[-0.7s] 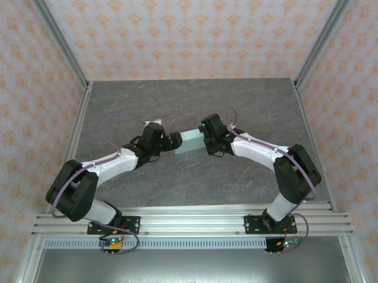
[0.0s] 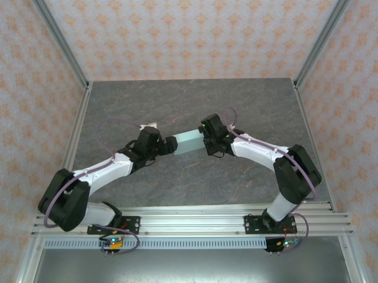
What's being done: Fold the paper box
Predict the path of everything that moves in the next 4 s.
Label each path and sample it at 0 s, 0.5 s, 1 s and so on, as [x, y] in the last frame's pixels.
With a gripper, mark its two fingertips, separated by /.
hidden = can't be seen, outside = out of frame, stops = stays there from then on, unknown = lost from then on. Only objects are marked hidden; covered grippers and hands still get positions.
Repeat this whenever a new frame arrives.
light blue paper box: [190, 141] [192, 147] [193, 152] stops
robot's left gripper: [157, 145]/[173, 141] [159, 141]/[175, 138] [158, 149]/[174, 148] [128, 122]/[151, 119] [112, 136]/[134, 135] [112, 136]/[132, 135] [117, 129]/[137, 129] stops
robot's right gripper: [203, 131]/[209, 146] [206, 130]/[212, 145] [227, 117]/[231, 134] [239, 108]/[259, 119] [262, 128]/[283, 135] [257, 131]/[276, 136] stops

